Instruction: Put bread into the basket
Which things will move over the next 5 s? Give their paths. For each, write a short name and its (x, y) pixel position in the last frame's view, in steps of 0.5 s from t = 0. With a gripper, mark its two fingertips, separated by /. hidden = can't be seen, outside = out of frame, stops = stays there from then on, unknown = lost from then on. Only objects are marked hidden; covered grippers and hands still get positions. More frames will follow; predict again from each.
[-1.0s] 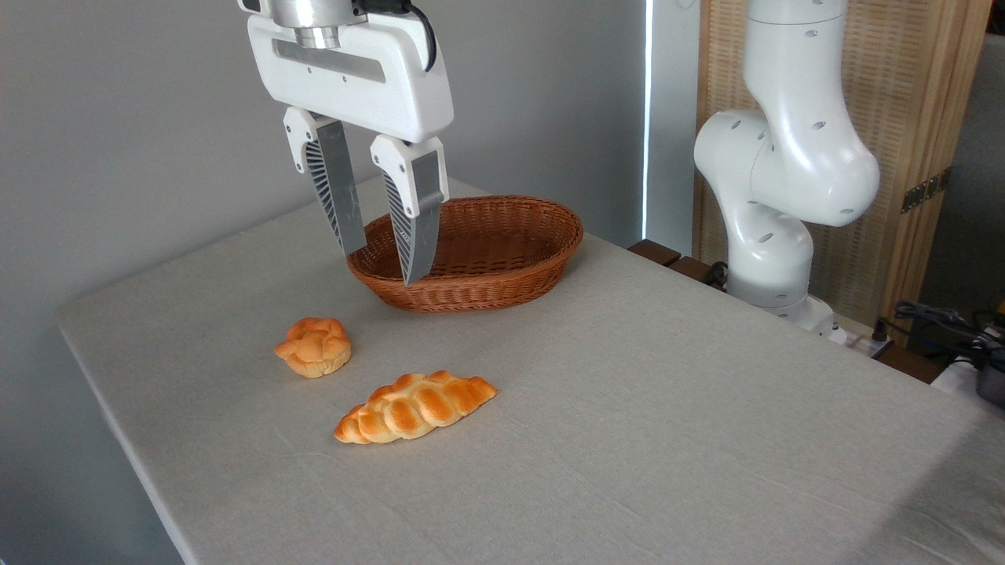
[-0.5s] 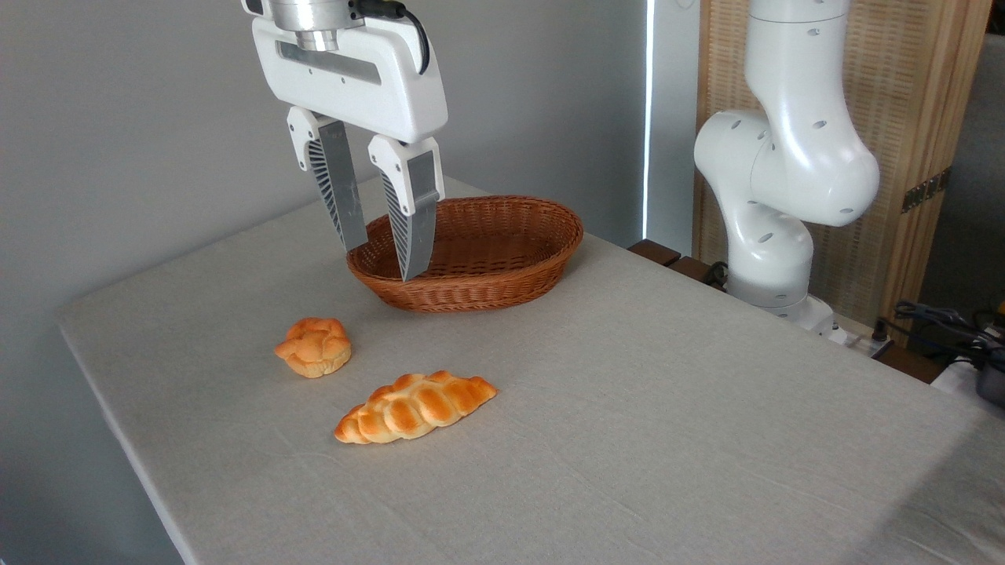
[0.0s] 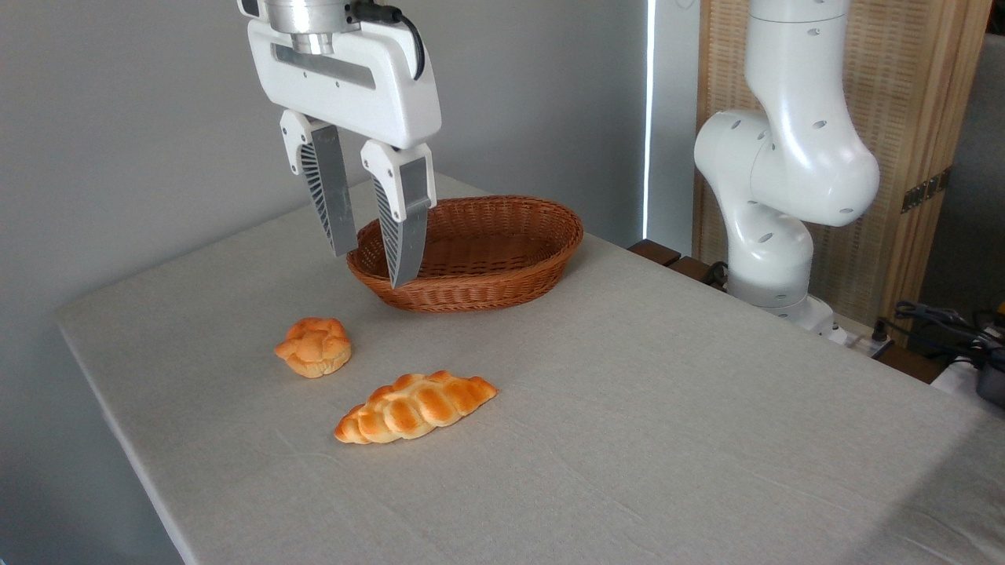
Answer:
long braided bread: (415, 406) (415, 406) (415, 406) (414, 406) (413, 406) (395, 339) (391, 231) (433, 228) (447, 229) (459, 232) (471, 255)
white robot gripper with gray fingers: (346, 253)/(405, 282) (372, 297)/(418, 334) (394, 367)/(427, 410) (398, 379)/(427, 416) (403, 391)/(426, 423) (387, 333)/(408, 358) (384, 227)/(401, 248) (428, 225)/(438, 244) (441, 229)/(453, 248) (443, 217)/(458, 239) (404, 202)/(425, 233)

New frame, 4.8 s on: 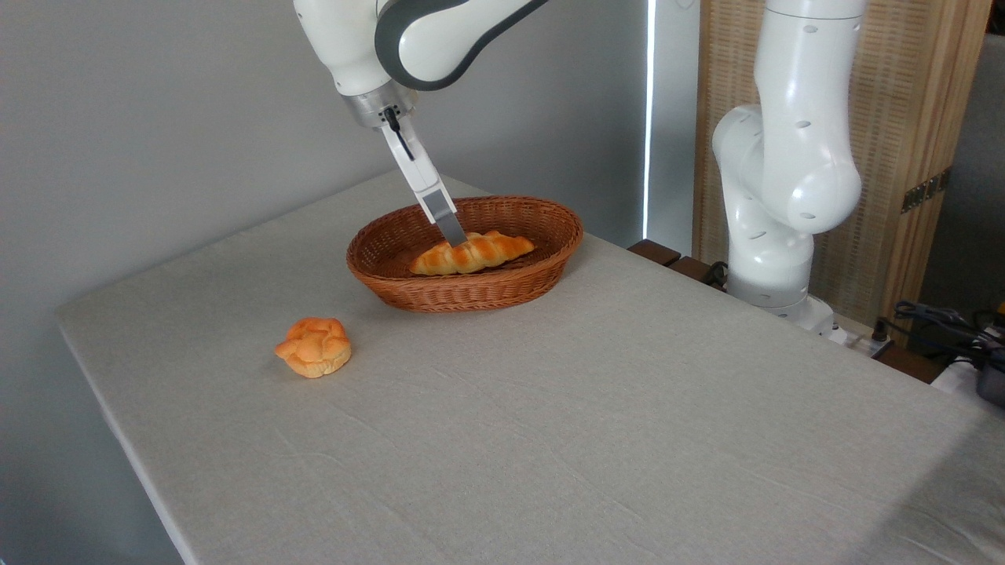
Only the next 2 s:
white robot gripper with gray fingers: (441, 215)/(458, 243) (349, 184)/(375, 218) (358, 200)/(393, 234) (367, 217)/(410, 251) (374, 231)/(424, 264)

